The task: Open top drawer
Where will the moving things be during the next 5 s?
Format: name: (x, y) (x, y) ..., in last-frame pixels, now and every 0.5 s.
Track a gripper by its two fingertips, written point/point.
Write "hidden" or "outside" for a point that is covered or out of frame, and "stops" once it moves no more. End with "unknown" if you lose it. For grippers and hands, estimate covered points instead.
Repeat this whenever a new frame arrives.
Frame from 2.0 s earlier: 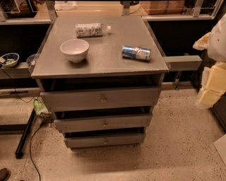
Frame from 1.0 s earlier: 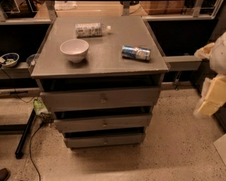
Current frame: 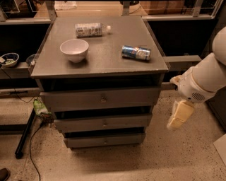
robot gripper: (171, 81)/(171, 127) (163, 83)/(162, 125) (155, 85)/(154, 123) (156, 86)/(154, 125) (145, 87)/(143, 127) (135, 88)/(132, 126) (133, 89)/(129, 128) (132, 89)/(126, 126) (132, 89)/(125, 126) (130, 85)/(122, 120) (128, 82)/(120, 116)

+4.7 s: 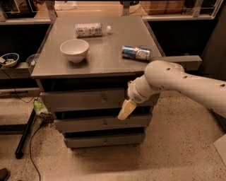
gray wooden drawer: (101, 93) (101, 93) (101, 93) (101, 93) (101, 93) (101, 93) (101, 93) (101, 93) (101, 94) (101, 95) (101, 98)
robot gripper: (129, 83)/(121, 118) (127, 81)/(119, 115) (125, 79)/(118, 112) (124, 79)/(118, 113) (123, 81)/(119, 115) (123, 80)/(119, 114) (123, 82)/(120, 116) (123, 84)/(120, 118) (122, 85)/(120, 120) (122, 87)/(121, 122) (124, 93)/(124, 132)

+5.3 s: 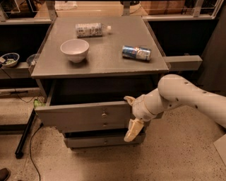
robot gripper: (125, 98)/(127, 140) (124, 97)/(127, 139) (123, 93)/(125, 134) (122, 90)/(124, 131) (121, 91)/(124, 131) (120, 95)/(124, 133) (120, 97)/(124, 135) (121, 99)/(127, 140) (123, 101)/(129, 144) (123, 97)/(129, 138) (124, 93)/(128, 133)

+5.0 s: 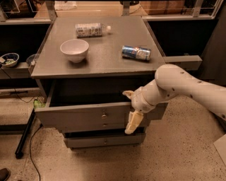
gray wooden drawer: (101, 102) (101, 102) (101, 102) (101, 102) (101, 102) (102, 104) (102, 106) (102, 107) (102, 110) (102, 112) (102, 114)
robot gripper: (124, 93)/(128, 133) (124, 94)/(128, 133) (122, 98)/(127, 138) (122, 99)/(127, 138) (119, 99)/(127, 139) (118, 103)/(129, 144) (116, 106)/(131, 149) (116, 109)/(132, 152) (118, 114)/(138, 160) (122, 119)/(145, 165) (127, 122)/(152, 174)

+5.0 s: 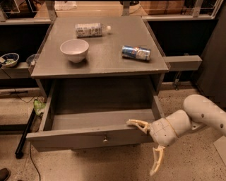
robot gripper: (127, 122)/(152, 174) (132, 133)/(160, 177) (137, 143)/(167, 180) (138, 142)/(170, 180) (140, 137)/(171, 180) (142, 131)/(172, 180) (143, 129)/(172, 180) (133, 121)/(156, 174) (124, 113)/(141, 167) (120, 113)/(136, 164) (118, 117)/(135, 166)

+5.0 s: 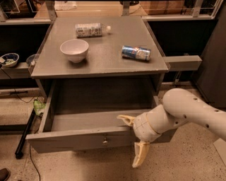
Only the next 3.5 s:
robot gripper: (118, 117)/(135, 166) (118, 120)/(135, 169) (118, 122)/(136, 171) (118, 124)/(138, 173) (119, 125)/(140, 176) (121, 131)/(148, 178) (123, 136)/(156, 180) (127, 139)/(162, 180)

